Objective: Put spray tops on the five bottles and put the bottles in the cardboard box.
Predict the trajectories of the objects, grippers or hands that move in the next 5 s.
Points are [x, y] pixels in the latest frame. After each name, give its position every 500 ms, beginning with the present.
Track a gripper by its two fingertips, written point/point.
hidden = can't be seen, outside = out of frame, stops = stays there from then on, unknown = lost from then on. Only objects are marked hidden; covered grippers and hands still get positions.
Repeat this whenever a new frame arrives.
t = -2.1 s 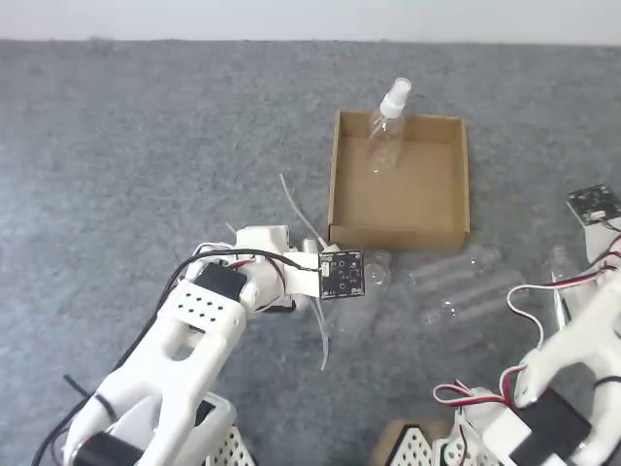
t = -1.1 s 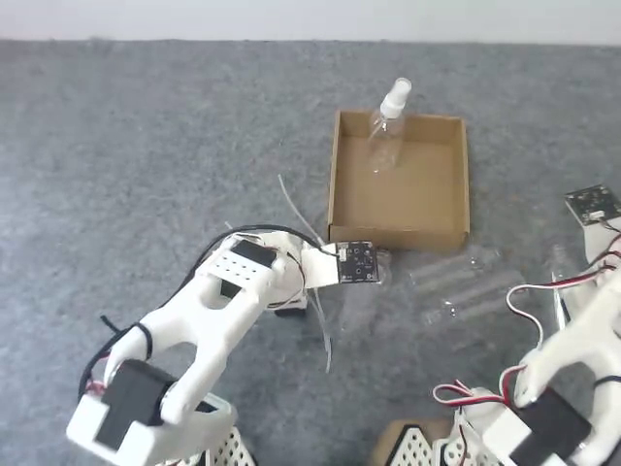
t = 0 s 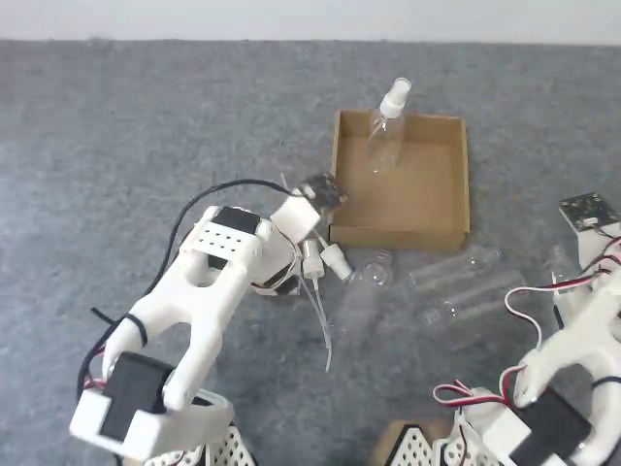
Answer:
white spray top with tube: [267, 276] [267, 276] hidden [243, 286] [244, 286] [242, 285] [235, 285] [228, 285] [225, 283] [225, 282] [206, 205]
white spray top with tube: [304, 280] [304, 280] [302, 278] [296, 269] stops
left gripper: [249, 261]/[286, 290] [251, 251]/[277, 295] [246, 254]/[273, 298] [220, 246]/[268, 262] [221, 240]/[266, 255] [240, 249]/[275, 272] [233, 244]/[260, 260] [226, 239]/[246, 247] [222, 235]/[238, 239] [222, 234]/[238, 238] [192, 159]/[221, 156]
right gripper: [554, 301]/[584, 289] [554, 301]/[584, 289] [554, 301]/[584, 289] [554, 301]/[584, 289] [555, 301]/[585, 289] [555, 299]/[585, 288] [552, 290]/[582, 282] [548, 281]/[579, 276] [545, 280]/[576, 277] [553, 236]/[585, 235] [380, 219]/[416, 205]

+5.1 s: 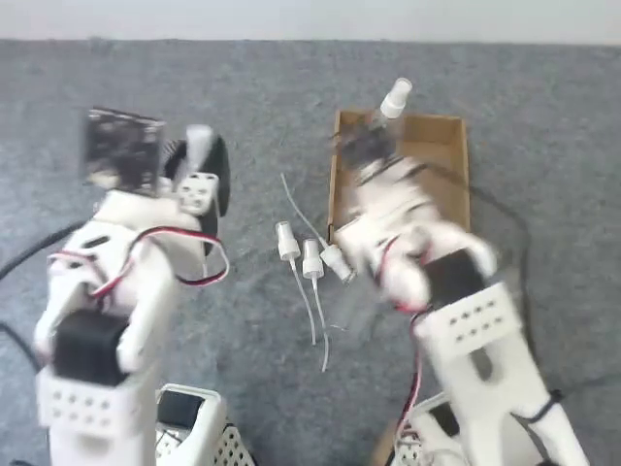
white spray top with tube: [201, 185] [194, 169] [197, 172] [210, 171] [220, 175] [244, 200] [263, 212] [283, 225] [282, 228] [281, 230] [285, 232]
left gripper: [184, 140]/[217, 136] [163, 116]/[200, 108] [167, 122]/[200, 111] [181, 123]/[212, 113] [191, 127]/[221, 116] [213, 156]/[243, 147] [213, 161]/[250, 155] [213, 165]/[257, 162] [229, 168]/[264, 168] [246, 171]/[272, 174] [187, 173]/[234, 174]
right gripper: [337, 217]/[374, 200] [255, 282]/[287, 251] [251, 280]/[285, 250] [249, 280]/[284, 249] [250, 280]/[284, 250] [252, 278]/[287, 249] [255, 265]/[294, 240] [258, 252]/[301, 231] stops

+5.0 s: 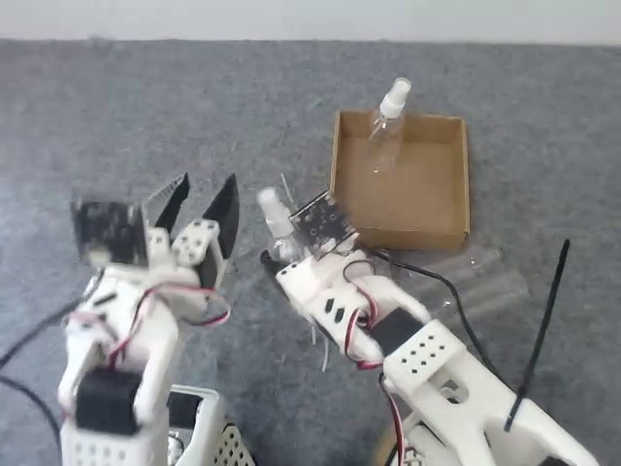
white spray top with tube: [285, 232] [335, 132] [370, 127] [405, 122] [430, 115] [444, 107] [444, 108] [441, 110] [441, 110] [443, 110] hidden
clear plastic bottle: [299, 261] [340, 175] [373, 166] [406, 158] [428, 147] [440, 137] [439, 137] [438, 139] [438, 139] [440, 139] hidden
left gripper: [187, 173]/[234, 174] [239, 230]/[291, 237] [241, 228]/[301, 239] [243, 226]/[310, 242] stops
right gripper: [262, 251]/[305, 232] [301, 149]/[353, 136] [338, 140]/[390, 130] [375, 132]/[427, 124] [403, 122]/[449, 118] [421, 111]/[459, 112] [419, 108]/[459, 110] [417, 111]/[457, 112] [416, 111]/[458, 112] [423, 109]/[478, 115] [427, 107]/[488, 113]

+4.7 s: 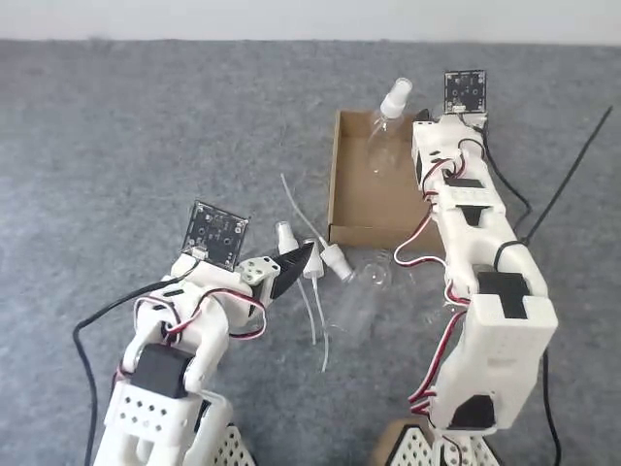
clear plastic bottle: [477, 298] [477, 298] [477, 298] [477, 298] [477, 298] [477, 298] [495, 297] [540, 296] [585, 294] [588, 282] [583, 277]
left gripper: [244, 225]/[313, 243] [244, 225]/[313, 243] [243, 225]/[313, 242] [243, 225]/[312, 242] [243, 225]/[312, 242] [243, 225]/[312, 242] [242, 224]/[310, 242] [240, 222]/[305, 241] [238, 220]/[299, 241] [233, 235]/[289, 243] [251, 237]/[288, 244]
right gripper: [426, 109]/[486, 117] [427, 106]/[490, 111] [441, 93]/[514, 97] [456, 81]/[539, 83] [483, 230]/[518, 191] [477, 315]/[473, 265] [494, 316]/[492, 279] [532, 308]/[548, 288] [570, 299]/[604, 298] [571, 293]/[604, 288] [566, 290]/[600, 283]

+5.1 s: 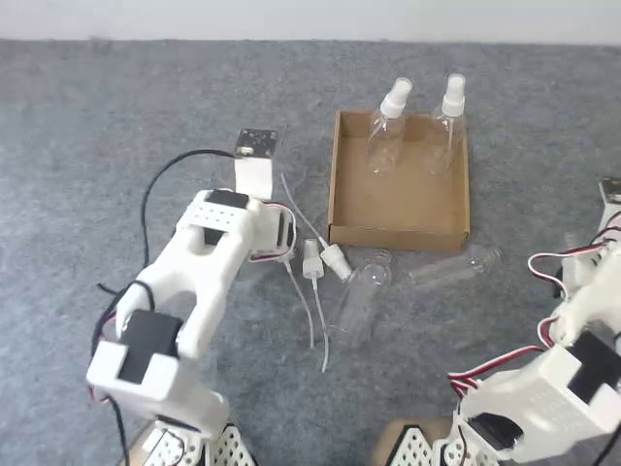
white spray top with tube: [292, 275] [255, 282] [242, 282] [237, 286] [234, 284] [218, 264] [156, 237] [95, 210] [135, 182] [176, 174] [208, 191]
clear plastic bottle: [582, 276] [582, 276] [577, 275] hidden hidden hidden hidden [264, 261] [260, 271] [258, 276] [261, 271]
left gripper: [254, 238]/[288, 244] [259, 238]/[276, 242] [248, 232]/[265, 236] [246, 237]/[261, 242] [244, 234]/[259, 240] [222, 211]/[242, 214] [136, 190]/[170, 185] [49, 169]/[98, 155] [90, 138]/[131, 124] [137, 128]/[172, 116] [177, 143]/[209, 136]
right gripper: [565, 289]/[599, 282] [565, 289]/[599, 282] [558, 289]/[592, 281] [543, 273]/[575, 267] [541, 264]/[572, 260] [532, 252]/[565, 248] [381, 260]/[417, 240] [230, 268]/[269, 232] [221, 273]/[257, 237] [218, 276]/[251, 240] [222, 273]/[255, 236]

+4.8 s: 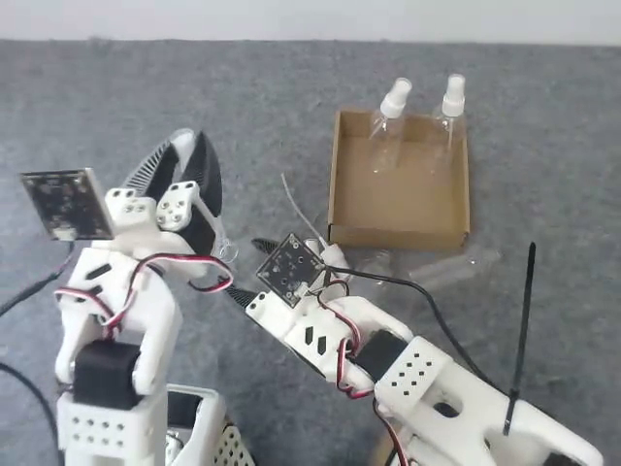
white spray top with tube: [201, 185] [220, 200] [239, 215] [249, 221] [253, 221] [283, 182] [318, 133] [329, 183] [422, 140] [405, 127] [380, 126]
clear plastic bottle: [259, 275] [264, 265] [268, 255] [270, 251] [271, 251] [295, 218] [326, 177] [336, 221] [423, 181] [405, 162] [381, 157]
left gripper: [171, 140]/[202, 131] [186, 148]/[221, 142] [201, 157]/[240, 154] [199, 161]/[238, 161] [185, 163]/[222, 165] [227, 188]/[272, 204] [282, 219]/[339, 251] [278, 217]/[334, 252] [275, 218]/[336, 245] [264, 215]/[317, 235] [228, 200]/[251, 201]
right gripper: [219, 278]/[252, 241] [225, 266]/[259, 229] [231, 253]/[266, 217] [232, 246]/[269, 211] [231, 241]/[270, 211] [259, 201]/[303, 179] [294, 153]/[345, 140] [294, 193]/[347, 172] [391, 149]/[452, 146] [378, 134]/[427, 130] [353, 132]/[400, 128]

